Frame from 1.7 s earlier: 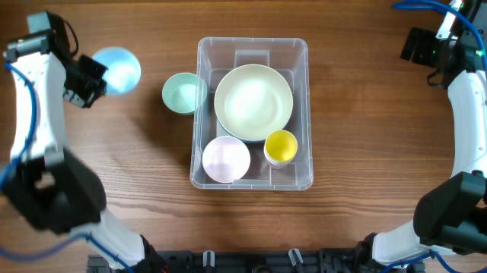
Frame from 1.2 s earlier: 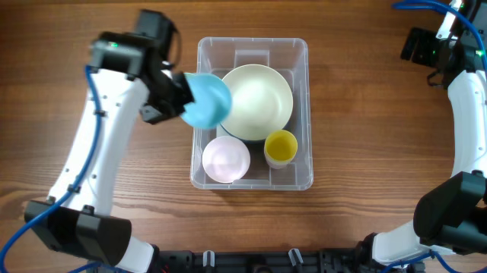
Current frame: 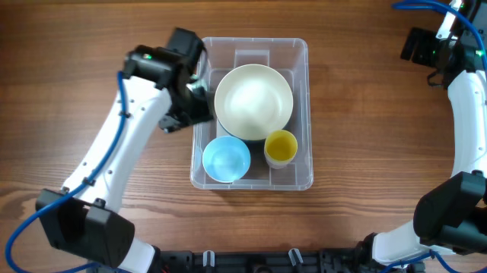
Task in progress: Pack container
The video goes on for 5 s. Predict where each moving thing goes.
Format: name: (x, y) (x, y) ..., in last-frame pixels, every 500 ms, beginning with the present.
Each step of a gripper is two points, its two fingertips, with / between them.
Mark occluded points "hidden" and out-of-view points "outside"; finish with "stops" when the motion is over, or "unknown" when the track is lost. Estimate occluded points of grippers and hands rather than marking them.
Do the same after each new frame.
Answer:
mint green bowl: (184, 93) (184, 93) (184, 93) (165, 91) (178, 109) (200, 131) (222, 153) (226, 157) stops
robot's left gripper: (181, 127)/(206, 120) (137, 100)/(161, 81) (165, 113)/(180, 101) (149, 114)/(149, 114) (185, 113)/(185, 113) (202, 138)/(204, 138) (183, 134)/(217, 127) (196, 110)/(196, 110) (230, 137)/(230, 137) (226, 132)/(226, 132) (144, 78)/(184, 65)

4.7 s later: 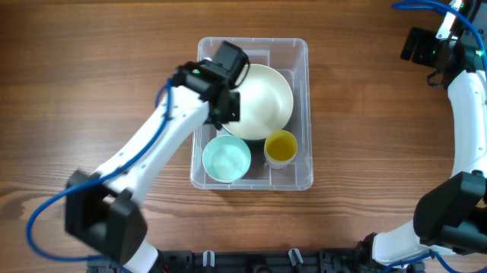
robot's left gripper: (219, 114)/(221, 114) (114, 75)/(152, 56) (86, 79)/(122, 56) stops
robot's right gripper: (411, 42)/(454, 50) (411, 42)/(454, 50) (411, 42)/(454, 50) (411, 42)/(454, 50) (411, 42)/(454, 50) (416, 17)/(461, 24) (443, 72)/outside (393, 120)/(453, 117) (358, 126)/(407, 119) (355, 135)/(402, 129) (354, 137)/(395, 135)

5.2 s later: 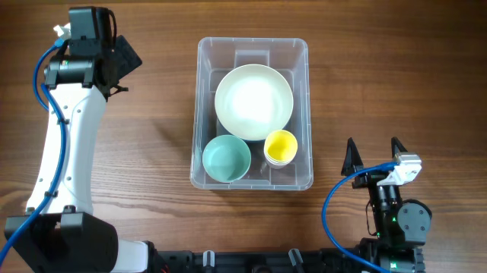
robot's left gripper: (86, 79)/(122, 56) (86, 79)/(122, 56) (86, 79)/(122, 56) (86, 79)/(122, 56) (87, 78)/(123, 54) (56, 105)/(103, 76) (30, 211)/(73, 185) (70, 159)/(105, 143) (113, 138)/(145, 133) (134, 143)/(167, 141) (138, 144)/(174, 146)

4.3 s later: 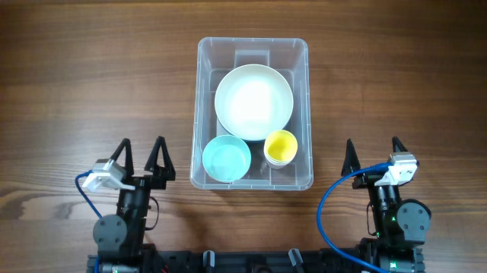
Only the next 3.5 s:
robot's left gripper: (127, 140)/(159, 137) (138, 145)/(173, 146) stops

